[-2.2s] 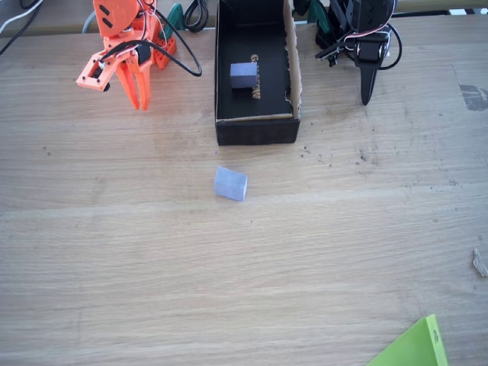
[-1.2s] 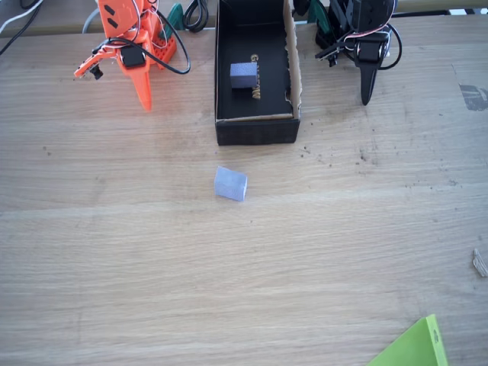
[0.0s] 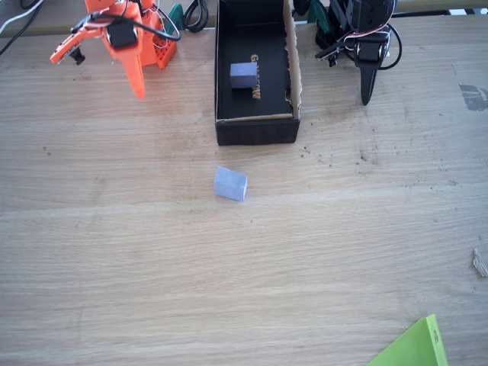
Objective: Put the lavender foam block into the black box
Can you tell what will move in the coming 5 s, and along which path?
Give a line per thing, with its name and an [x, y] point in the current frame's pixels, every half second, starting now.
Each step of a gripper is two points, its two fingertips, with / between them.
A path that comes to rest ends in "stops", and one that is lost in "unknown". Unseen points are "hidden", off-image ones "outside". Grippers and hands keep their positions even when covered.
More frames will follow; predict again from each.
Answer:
left gripper: [140, 95]/[142, 97] [145, 99]/[147, 101] [192, 78]/[197, 79] [191, 83]/[196, 85] [178, 115]/[181, 118] [184, 138]/[186, 142] [193, 149]/[196, 152] [199, 152]/[202, 155] [205, 154]/[208, 157] [216, 144]/[219, 147] [226, 137]/[229, 140]

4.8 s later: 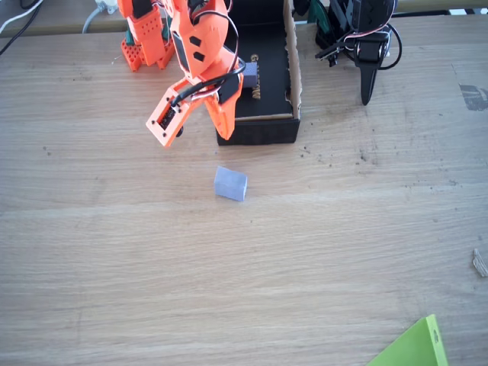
left gripper: [223, 136]/[227, 140] [230, 137]/[232, 140] [235, 137]/[238, 140] [233, 138]/[235, 141] [224, 139]/[226, 141] [221, 146]/[223, 150] [222, 153]/[226, 163] [220, 154]/[225, 169] [218, 154]/[223, 172] [223, 149]/[231, 169] [228, 150]/[238, 170]

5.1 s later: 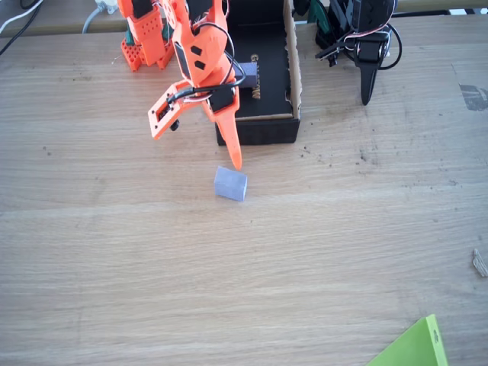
left gripper: [229, 150]/[239, 170] [221, 164]/[229, 189] [223, 168]/[232, 194] [224, 168]/[234, 194] [228, 163]/[241, 189] [225, 168]/[237, 195] [223, 173]/[234, 201] [223, 173]/[234, 202] [223, 175]/[234, 204] [223, 176]/[234, 203] [223, 175]/[229, 192]

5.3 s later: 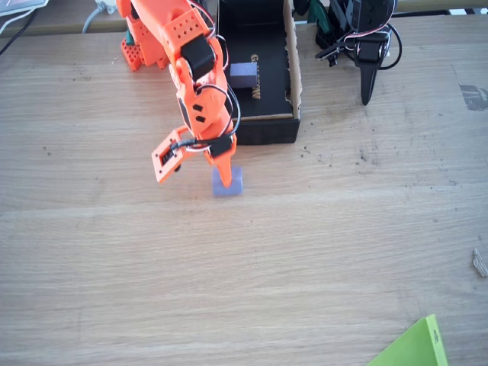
lavender foam block: [227, 181] [223, 128] [223, 94] [239, 49] [251, 34] [260, 59] [270, 97] [271, 102] stops
left gripper: [223, 175]/[227, 187] [219, 126]/[223, 134] [218, 90]/[223, 97] [231, 45]/[241, 50] [241, 29]/[255, 33] [245, 30]/[262, 30] [247, 31]/[270, 24] [208, 50]/[215, 48] [150, 63]/[151, 59] [136, 69]/[135, 61] [132, 93]/[133, 90]

